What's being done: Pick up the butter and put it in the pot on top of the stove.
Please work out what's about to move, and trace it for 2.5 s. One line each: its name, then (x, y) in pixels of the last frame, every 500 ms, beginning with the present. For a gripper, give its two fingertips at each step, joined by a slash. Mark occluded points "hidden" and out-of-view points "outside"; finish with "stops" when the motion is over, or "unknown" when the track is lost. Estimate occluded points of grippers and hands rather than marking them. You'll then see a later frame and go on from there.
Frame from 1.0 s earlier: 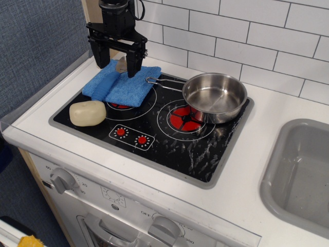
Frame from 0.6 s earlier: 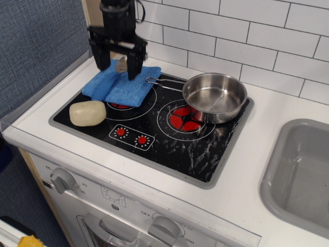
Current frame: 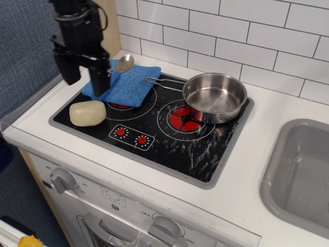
pale yellow butter: (88, 113) (88, 113) (90, 114) (98, 109) (134, 87) (194, 74)
black gripper: (72, 83)/(100, 95) (67, 102)/(94, 115) (81, 111)/(108, 123) (92, 107)/(118, 120) (126, 84)/(155, 99) (183, 75)/(213, 87)

